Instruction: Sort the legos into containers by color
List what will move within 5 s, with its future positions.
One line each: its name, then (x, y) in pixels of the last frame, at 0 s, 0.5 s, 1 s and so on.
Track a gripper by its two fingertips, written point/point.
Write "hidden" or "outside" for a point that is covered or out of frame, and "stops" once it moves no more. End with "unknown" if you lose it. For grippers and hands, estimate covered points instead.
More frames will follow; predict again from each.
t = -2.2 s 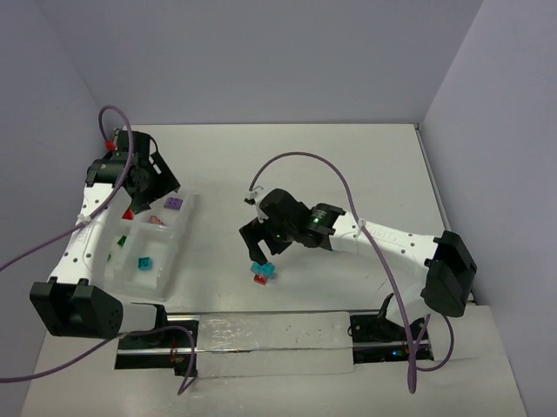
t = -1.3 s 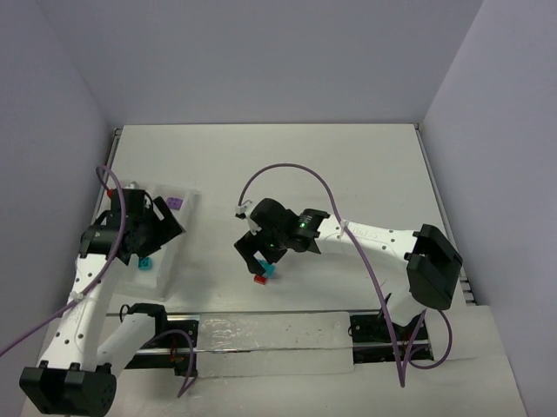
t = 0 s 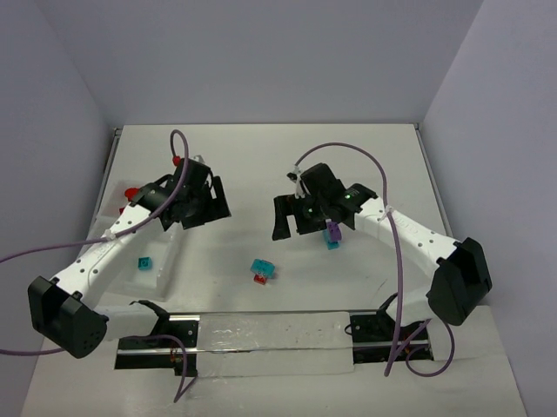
teal oval lego: (263, 268) (263, 268) (263, 268) (263, 268) (263, 269) (264, 269) (261, 249) (266, 196) (277, 193) (265, 187) (253, 190)
red lego brick: (261, 277) (261, 277) (261, 277) (261, 277) (261, 277) (260, 276) (262, 252) (278, 189) (291, 190) (279, 183) (267, 185)
robot's left gripper: (204, 221)/(229, 214) (209, 236)/(233, 231) (226, 253)/(247, 242) (248, 267)/(266, 248) (251, 273)/(268, 256) (254, 275)/(267, 261) (256, 261)/(264, 254) (264, 191)/(270, 186) (277, 194)/(280, 193) (258, 176)/(261, 172) (251, 193)/(253, 189)
robot's right gripper: (274, 237)/(299, 232) (278, 222)/(303, 224) (298, 199)/(323, 206) (302, 202)/(327, 205) (306, 204)/(330, 206) (307, 202)/(331, 204) (309, 199)/(334, 201) (300, 183)/(322, 182) (293, 188)/(311, 170) (294, 202)/(310, 180) (280, 200)/(292, 171)

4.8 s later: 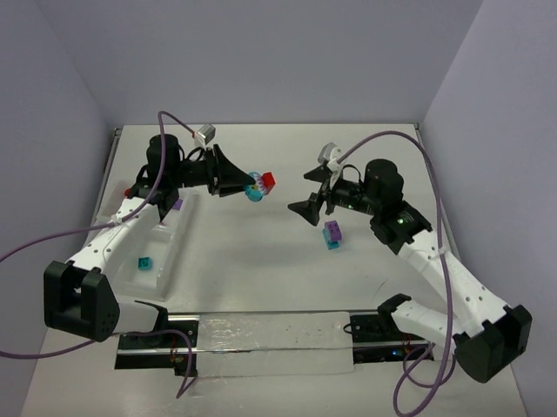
teal oval lego: (254, 187) (252, 197) (251, 202) (247, 202) (208, 214) (169, 226) (148, 242) (152, 259) (152, 256) stops
red lego brick: (268, 182) (266, 192) (265, 199) (264, 197) (269, 199) (273, 201) (281, 203) (285, 204) (261, 195) (241, 189) (235, 191)
robot's left gripper: (253, 185)/(254, 180) (250, 197)/(252, 194) (250, 199)/(251, 196) (249, 199)/(251, 195) (229, 187)/(231, 183) (158, 200)/(164, 192) (139, 255)/(145, 246) (131, 261)/(149, 236) (169, 191)/(187, 178) (204, 190)/(220, 192) (222, 196)/(239, 201)
robot's right gripper: (288, 204)/(302, 176) (278, 211)/(285, 180) (260, 221)/(262, 188) (257, 208)/(258, 195) (265, 220)/(266, 208) (278, 223)/(282, 212) (278, 207)/(286, 200) (285, 208)/(294, 202) (257, 202)/(265, 200) (234, 185)/(241, 191) (228, 184)/(236, 191)

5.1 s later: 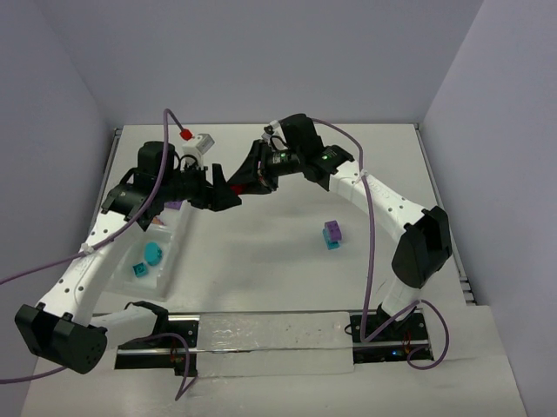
red lego brick: (235, 190) (237, 189) (238, 188) (211, 178) (163, 171) hidden (131, 204) (131, 204) hidden hidden hidden
purple oval lego: (333, 231) (333, 231) (333, 231) (333, 231) (333, 231) (333, 231) (333, 231) (333, 231) (333, 231) (333, 230) (328, 217)
long teal lego brick: (331, 240) (331, 240) (331, 240) (331, 240) (331, 240) (331, 240) (331, 240) (331, 240) (331, 240) (330, 239) (320, 223)
robot's left gripper: (224, 195)/(241, 200) (230, 190)/(240, 192) (235, 189)/(240, 190) (225, 187)/(231, 187) (149, 181)/(154, 176) (127, 197)/(131, 192) (123, 203)/(133, 190) (125, 187)/(145, 168) (167, 170)/(193, 155) (183, 176)/(209, 162) (190, 175)/(216, 163)
robot's right gripper: (228, 184)/(235, 191) (227, 185)/(234, 192) (228, 183)/(234, 190) (242, 167)/(259, 184) (280, 160)/(301, 174) (282, 166)/(303, 180) (282, 167)/(303, 181) (312, 188)/(340, 195) (322, 222)/(350, 224) (324, 229)/(344, 229) (322, 217)/(333, 217)

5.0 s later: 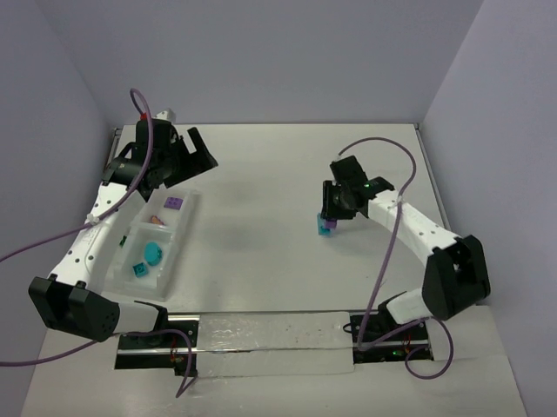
purple oval lego: (331, 219) (292, 191) (284, 187) (280, 185) (277, 187) (278, 187) (286, 181) (290, 186) (292, 187) (294, 192) (283, 195)
long teal lego brick: (323, 225) (274, 195) (264, 191) (259, 190) (257, 193) (250, 195) (220, 195) (151, 228) (146, 247) (154, 267) (156, 271)
robot's left gripper: (190, 175)/(216, 163) (225, 182)/(241, 177) (242, 185)/(249, 181) (253, 188)/(256, 187) (257, 186)/(257, 187) (256, 188)/(257, 188) (219, 182)/(222, 180) (136, 233)/(143, 225) (132, 248)/(147, 229) (175, 201)/(193, 186) (245, 186)/(253, 182)
robot's right gripper: (322, 217)/(332, 217) (281, 183)/(285, 183) (277, 184)/(281, 184) (273, 182)/(275, 182) (270, 184)/(271, 185) (269, 185)/(270, 185) (280, 178)/(282, 179) (283, 182)/(286, 183) (285, 183)/(288, 183) (287, 189)/(292, 190) (276, 193)/(278, 192)

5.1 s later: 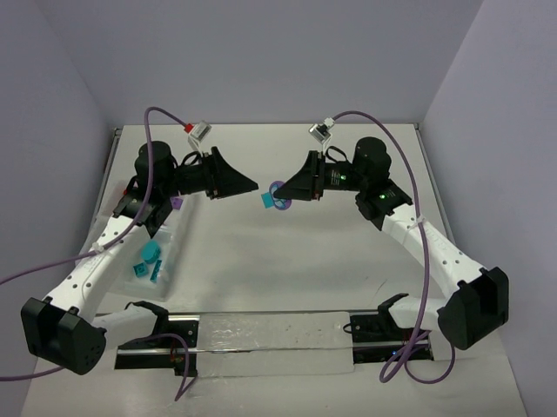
purple oval lego: (280, 195) (272, 198) (271, 198) (272, 196) (277, 190) (283, 184) (287, 188) (280, 194) (255, 198) (208, 200) (184, 197)
small teal lego brick: (267, 200) (260, 204) (259, 204) (255, 203) (243, 202) (231, 201) (189, 221) (153, 252) (149, 265) stops
robot's left gripper: (251, 187)/(257, 184) (261, 193)/(263, 193) (261, 194)/(263, 195) (261, 196)/(263, 197) (262, 199)/(263, 199) (241, 196)/(243, 196) (171, 229)/(177, 222) (146, 254)/(152, 245) (139, 249)/(154, 223) (111, 194)/(130, 167) (155, 203)/(175, 183)
robot's right gripper: (274, 193)/(275, 192) (266, 195)/(266, 195) (264, 195)/(265, 195) (264, 194)/(264, 194) (264, 194)/(264, 194) (275, 181)/(276, 181) (281, 186)/(285, 186) (283, 190)/(287, 190) (245, 197)/(251, 196) (182, 195)/(191, 194) (188, 204)/(196, 203)

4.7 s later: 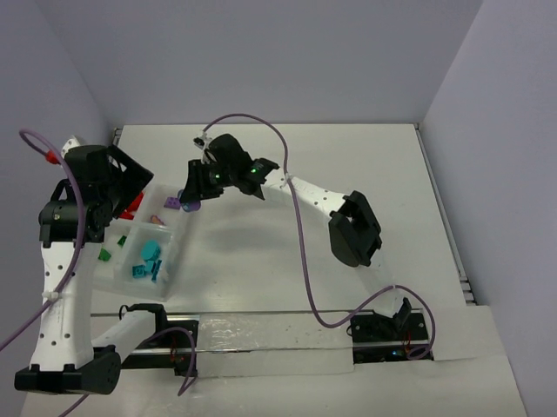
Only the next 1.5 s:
purple oval lego: (189, 201) (180, 193) (172, 192) (171, 212)
robot's left gripper: (129, 195)/(149, 172) (144, 203)/(163, 181) (125, 198)/(141, 172) (124, 199)/(140, 173)
robot's right gripper: (182, 200)/(190, 199) (184, 195)/(192, 194) (161, 190)/(170, 188) (150, 198)/(169, 193)

